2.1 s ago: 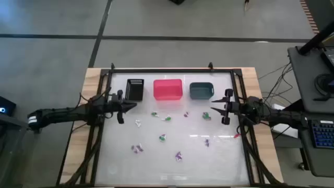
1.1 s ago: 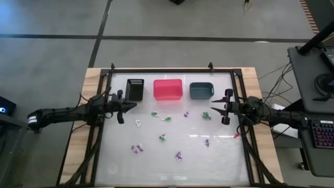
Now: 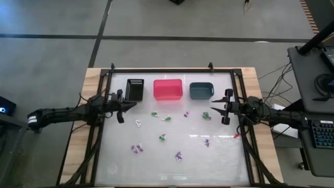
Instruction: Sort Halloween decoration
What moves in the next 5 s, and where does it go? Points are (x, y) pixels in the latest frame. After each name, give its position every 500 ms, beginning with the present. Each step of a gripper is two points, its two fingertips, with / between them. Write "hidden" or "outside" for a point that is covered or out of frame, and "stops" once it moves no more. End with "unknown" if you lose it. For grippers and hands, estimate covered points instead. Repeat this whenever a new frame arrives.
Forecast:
robot's left gripper: (137, 103)/(137, 103) (131, 97)/(131, 97) (137, 95)/(137, 95) (141, 96)/(141, 96) (144, 96)/(144, 96) (146, 101)/(146, 101) stops
robot's right gripper: (209, 109)/(210, 104) (209, 108)/(210, 103) (216, 88)/(217, 87) (206, 94)/(208, 93) (204, 100)/(207, 99) (202, 109)/(205, 106) (194, 110)/(196, 107) (179, 118)/(180, 114) (168, 116)/(168, 112) (169, 119)/(168, 115) (169, 121)/(168, 118)

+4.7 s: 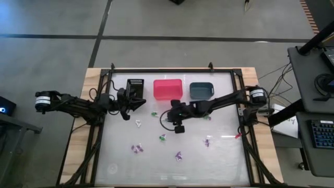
robot's right gripper: (168, 121)/(167, 117) (169, 120)/(168, 117) (169, 119)/(169, 119) (168, 119)/(168, 119) (168, 117)/(168, 117) (167, 120)/(167, 119) (167, 123)/(167, 118) (167, 121)/(167, 119) (167, 118)/(167, 117) (194, 91)/(194, 90) (197, 89)/(200, 87)

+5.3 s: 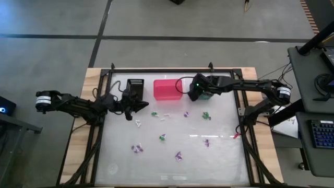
robot's left gripper: (149, 104)/(149, 104) (141, 123)/(141, 123) (139, 120)/(139, 121) (140, 123)/(141, 124) (140, 125)/(141, 126) (140, 126)/(141, 127) (132, 132)/(133, 134) (132, 128)/(134, 132) (134, 131)/(134, 131) (136, 130)/(136, 130) (146, 116)/(146, 116)
robot's right gripper: (194, 90)/(198, 87) (190, 94)/(193, 91) (190, 95)/(192, 92) (189, 95)/(192, 92) (189, 95)/(192, 92) (189, 95)/(192, 92) (189, 95)/(192, 92) (189, 97)/(192, 94) (189, 97)/(192, 94) (189, 97)/(191, 94) (179, 102)/(181, 98)

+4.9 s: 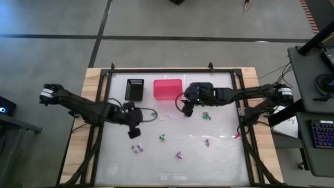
robot's left gripper: (143, 120)/(143, 120) (154, 100)/(154, 100) (134, 87)/(134, 87) (133, 87)/(134, 87) (140, 86)/(141, 88) (150, 96)/(150, 98) (152, 98)/(152, 101) stops
robot's right gripper: (181, 101)/(183, 97) (176, 104)/(178, 99) (177, 102)/(178, 98) (177, 102)/(178, 97) (177, 104)/(179, 100) (185, 120)/(188, 118) (205, 135)/(208, 133) (207, 142)/(210, 140) (206, 142)/(209, 141) (206, 140)/(206, 140) (203, 137)/(203, 137)

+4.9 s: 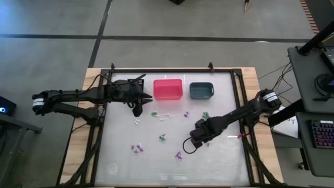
purple decoration: hidden hidden hidden (176, 78) (178, 76) (171, 76) (167, 71) hidden hidden hidden hidden
robot's left gripper: (152, 98)/(152, 100) (152, 98)/(152, 100) (152, 99)/(152, 101) (149, 95)/(150, 97) (148, 84)/(148, 86) (140, 75)/(141, 78) (134, 71)/(134, 73) (130, 68)/(131, 69) (129, 69)/(129, 70) (134, 79)/(134, 81) (140, 108)/(140, 110)
robot's right gripper: (205, 139)/(205, 139) (196, 121)/(196, 121) (176, 99)/(176, 99) (176, 80)/(176, 80) (179, 74)/(179, 74) (170, 74)/(170, 74) (168, 68)/(168, 68) (170, 80)/(170, 80) (170, 82)/(170, 82) (167, 85)/(167, 84) (160, 105)/(160, 104)

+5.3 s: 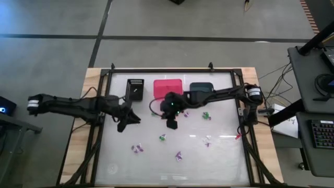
robot's left gripper: (141, 121)/(140, 123) (135, 126)/(135, 128) (137, 122)/(137, 125) (138, 126)/(138, 129) (142, 137)/(141, 141) (141, 142)/(140, 145) (141, 142)/(141, 143) (142, 141)/(142, 141) (141, 118)/(141, 118) (130, 86)/(130, 86) (142, 88)/(142, 88)
robot's right gripper: (162, 118)/(162, 117) (171, 125)/(171, 123) (174, 123)/(174, 122) (174, 123)/(174, 122) (176, 124)/(176, 123) (177, 124)/(177, 123) (177, 124)/(177, 123) (177, 124)/(177, 123) (177, 124)/(177, 123) (177, 124)/(177, 123) (176, 121)/(176, 120)

